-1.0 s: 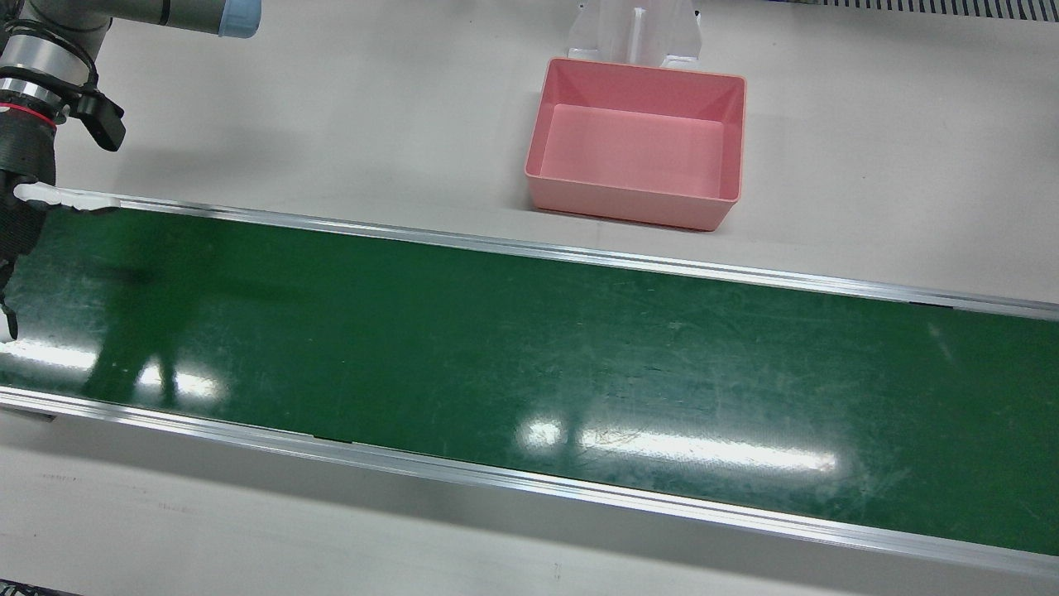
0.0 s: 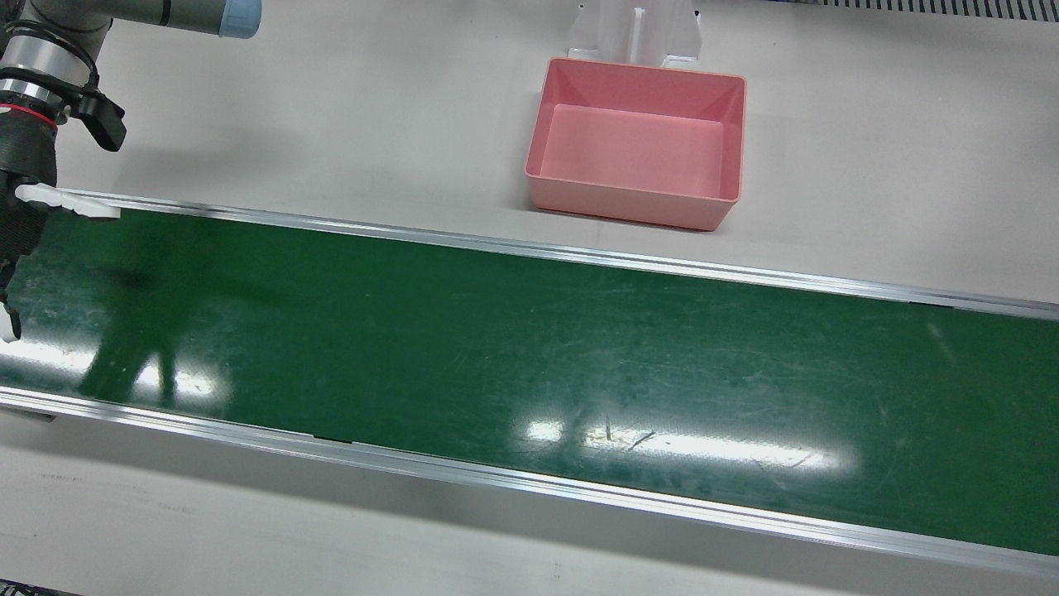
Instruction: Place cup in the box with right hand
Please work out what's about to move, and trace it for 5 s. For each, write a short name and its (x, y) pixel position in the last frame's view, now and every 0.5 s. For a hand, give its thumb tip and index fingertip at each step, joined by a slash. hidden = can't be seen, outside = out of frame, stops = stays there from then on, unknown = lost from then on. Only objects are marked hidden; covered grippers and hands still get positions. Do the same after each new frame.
light blue plastic cup: hidden hidden hidden (897, 415) (764, 395) (632, 376) (503, 358) (379, 341) (271, 326) (163, 312) (76, 299)
white five-fingered robot hand: (119, 214)/(13, 339) (121, 204)/(16, 338) (121, 204)/(17, 338) (121, 208)/(17, 341) (122, 216)/(19, 349) (124, 222)/(22, 357) (129, 227)/(29, 365) (134, 230)/(37, 371) (140, 231)/(47, 372) (146, 232)/(57, 374) (134, 268)/(58, 367)

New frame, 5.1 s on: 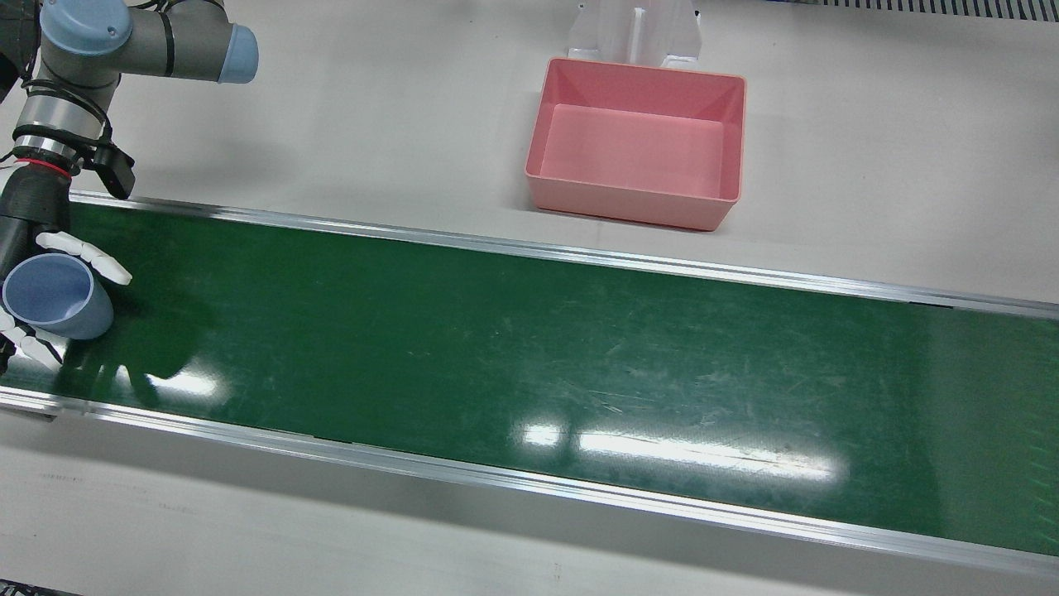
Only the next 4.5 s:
light blue plastic cup: (58, 296) (48, 281) (172, 203) (382, 84) (502, 43) (535, 75) (569, 108) (589, 126) (595, 125) (599, 112)
white five-fingered robot hand: (129, 280)/(58, 364) (115, 279)/(75, 338) (232, 206)/(207, 245) (435, 88)/(414, 109) (555, 30)/(536, 52) (597, 31)/(577, 69) (638, 33)/(618, 86) (645, 41)/(623, 100) (520, 78)/(482, 147) (198, 154)/(112, 268)

